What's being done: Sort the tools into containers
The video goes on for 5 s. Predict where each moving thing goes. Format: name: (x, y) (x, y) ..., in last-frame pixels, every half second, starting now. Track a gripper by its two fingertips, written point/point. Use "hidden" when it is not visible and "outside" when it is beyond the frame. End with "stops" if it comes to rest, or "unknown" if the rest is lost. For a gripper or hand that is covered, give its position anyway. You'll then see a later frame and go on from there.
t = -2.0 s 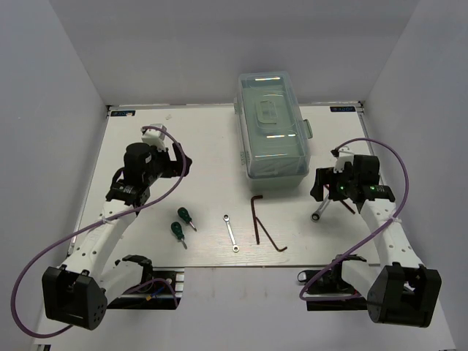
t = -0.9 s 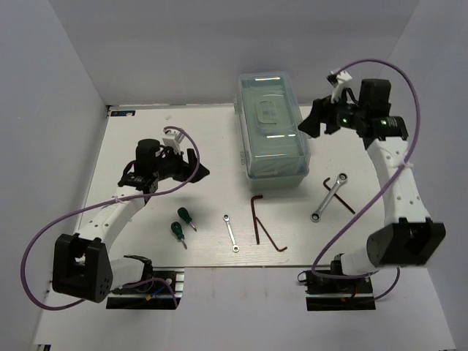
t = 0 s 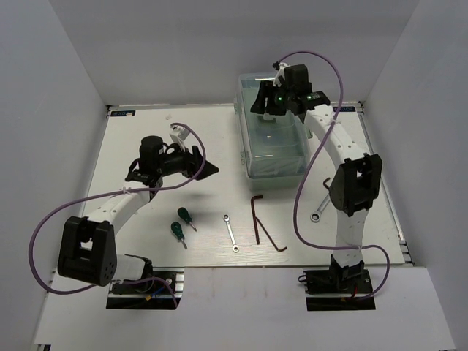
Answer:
green toolbox with clear lid: (272, 131) (272, 131) (272, 131) (272, 131) (272, 131) (272, 131) (272, 131) (274, 130) (274, 129) (274, 129) (266, 123)
robot's left gripper: (207, 164)/(218, 169) (214, 150)/(224, 153) (232, 112)/(240, 117) (249, 114)/(258, 117) (257, 112)/(268, 115) (263, 107)/(275, 109) (263, 107)/(274, 107) (265, 108)/(270, 107) (267, 107)/(271, 107) (267, 107)/(271, 106) (235, 91)/(239, 91)
robot's right gripper: (251, 110)/(264, 111) (251, 107)/(261, 109) (253, 105)/(261, 109) (254, 105)/(260, 109) (255, 103)/(260, 108) (256, 98)/(264, 106) (304, 89)/(319, 93) (313, 132)/(323, 138) (307, 131)/(312, 138) (308, 134)/(309, 135) (310, 135)/(310, 136)

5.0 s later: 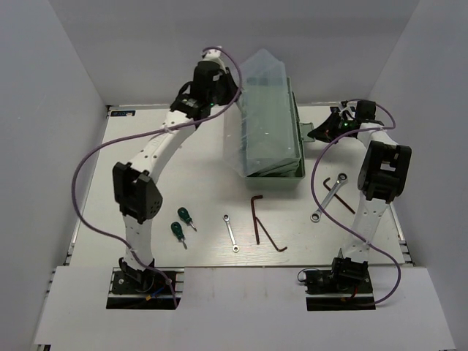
green toolbox with clear lid: (266, 123) (278, 129) stops
robot's left gripper: (235, 91)/(238, 91) (189, 105)/(189, 105) (224, 97)/(233, 98) (232, 118)/(232, 118) (233, 130)/(241, 130) (241, 137)/(249, 137) (241, 139)/(249, 139) (242, 137)/(249, 137) (242, 129)/(250, 129) (252, 116)/(259, 118) (261, 117)/(268, 118)
robot's right gripper: (310, 135)/(310, 136) (313, 135)/(314, 136) (314, 135)/(314, 136) (334, 115)/(334, 115) (264, 92)/(278, 91) (247, 105)/(265, 104) (254, 109)/(272, 111) (258, 108)/(269, 111) (260, 108)/(268, 112) (263, 107)/(269, 111) (264, 106)/(269, 110)

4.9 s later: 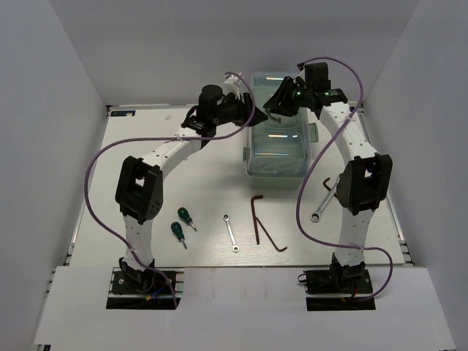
green toolbox with clear lid: (278, 129) (278, 129) (278, 129) (278, 129) (278, 129) (278, 129) (277, 129) (275, 128) (271, 125) (264, 121) (263, 122)
robot's left gripper: (260, 116)/(267, 117) (265, 113)/(274, 114) (269, 113)/(279, 114) (269, 110)/(276, 110) (271, 108)/(276, 107) (272, 108)/(276, 107) (272, 107)/(276, 107) (267, 105)/(271, 104) (246, 94)/(249, 93) (224, 98)/(226, 97) (205, 111)/(214, 110)
robot's right gripper: (264, 106)/(269, 110) (264, 107)/(269, 111) (263, 101)/(274, 110) (314, 105)/(331, 112) (319, 131)/(333, 141) (314, 129)/(325, 138) (315, 133)/(315, 133) (316, 128)/(317, 129) stops

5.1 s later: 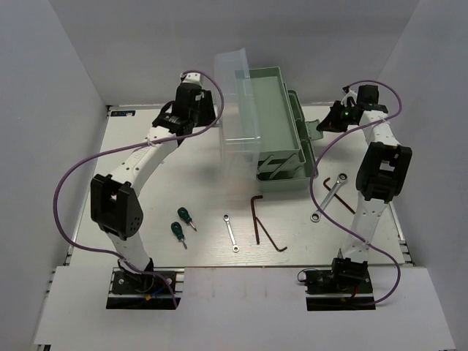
green toolbox with clear lid: (263, 123) (255, 128) (253, 135) stops
large silver wrench: (329, 197) (329, 197) (329, 197) (329, 197) (329, 197) (329, 198) (330, 194) (332, 170) (303, 139) (282, 153) (282, 153)
robot's left gripper: (197, 116)/(212, 115) (165, 123)/(186, 119) (157, 138)/(178, 135) (189, 174)/(200, 175) (203, 212)/(216, 215) (210, 220)/(225, 223) (216, 230)/(232, 232) (230, 230)/(246, 232) (230, 232)/(246, 233) (231, 233)/(243, 233) (233, 233)/(236, 233)
robot's right gripper: (319, 128)/(320, 128) (322, 128)/(322, 129) (319, 127)/(327, 130) (341, 153)/(344, 153) (325, 200)/(336, 203) (325, 200)/(332, 202) (328, 199)/(331, 200) (332, 177)/(335, 178) (297, 130)/(300, 131) (292, 142)/(305, 144) (308, 156)/(320, 158)

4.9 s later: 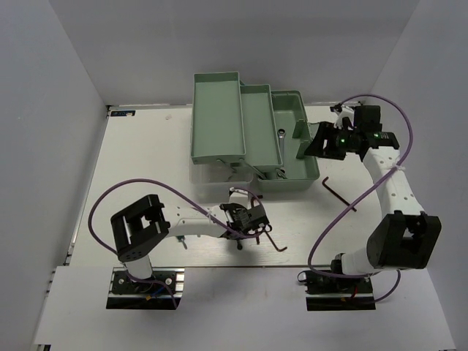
small silver wrench: (236, 232) (240, 232) (258, 234) (278, 184) (291, 158) (290, 171) stops
brown hex key: (338, 195) (338, 195) (338, 195) (338, 195) (338, 195) (339, 194) (341, 191) (341, 190) (341, 190) (337, 212) (332, 197)
robot's left gripper: (232, 233)/(237, 233) (237, 234)/(237, 234) (264, 237)/(264, 237) (300, 180)/(300, 180) (294, 144)/(301, 146) (295, 140)/(300, 141) (219, 209)/(233, 214) (208, 234)/(221, 238) (213, 234)/(225, 238) (222, 236)/(235, 240) (236, 234)/(249, 239)
robot's right gripper: (306, 153)/(318, 155) (311, 161)/(328, 166) (330, 177)/(330, 177) (342, 187)/(342, 187) (335, 188)/(350, 192) (331, 198)/(340, 196) (331, 194)/(340, 188) (335, 188)/(343, 183) (337, 188)/(337, 188) (331, 210)/(331, 210) (326, 194)/(326, 194)

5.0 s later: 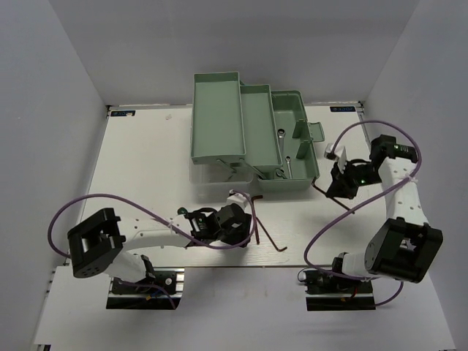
brown hex key: (332, 197) (280, 141) (260, 130) (256, 136) stops
thick brown hex key: (255, 218) (255, 218) (255, 218) (255, 218) (256, 217) (250, 225) (253, 220) (260, 173) (265, 134) (260, 128) (260, 129)
robot's left gripper: (236, 234)/(249, 239) (247, 225)/(261, 228) (243, 217)/(258, 217) (249, 213)/(262, 213) (253, 208)/(260, 208) (249, 213)/(250, 213) (259, 216)/(260, 216) (280, 166)/(281, 166) (265, 121)/(266, 121) (255, 106)/(273, 109) (216, 121)/(239, 123)
robot's right gripper: (326, 194)/(326, 194) (278, 132)/(278, 132) (256, 114)/(256, 114) (252, 125)/(260, 125) (300, 146)/(305, 145) (307, 161)/(325, 160) (309, 184)/(320, 181) (311, 202)/(311, 202) (300, 218)/(312, 209) (285, 225)/(290, 218) (270, 233)/(275, 224)

